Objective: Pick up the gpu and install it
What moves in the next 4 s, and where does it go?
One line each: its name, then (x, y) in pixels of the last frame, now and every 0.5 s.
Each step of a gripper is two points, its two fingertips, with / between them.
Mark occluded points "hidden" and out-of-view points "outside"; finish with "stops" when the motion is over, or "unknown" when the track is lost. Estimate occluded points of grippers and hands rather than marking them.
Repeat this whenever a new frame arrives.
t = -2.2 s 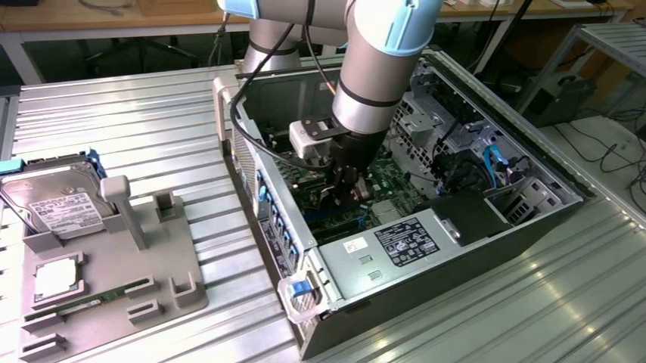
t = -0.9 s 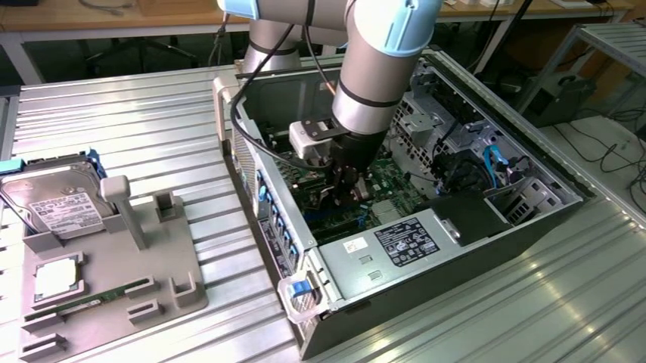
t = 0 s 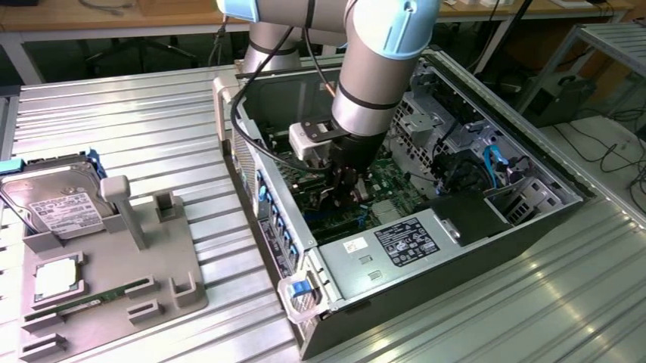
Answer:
gripper: (330, 200)/(334, 208) (329, 202)/(334, 211) (329, 203)/(333, 211) (329, 201)/(334, 210) (331, 194)/(338, 206) (334, 184)/(341, 196) (338, 172)/(345, 184) (340, 174)/(343, 180) (342, 177)/(342, 177)

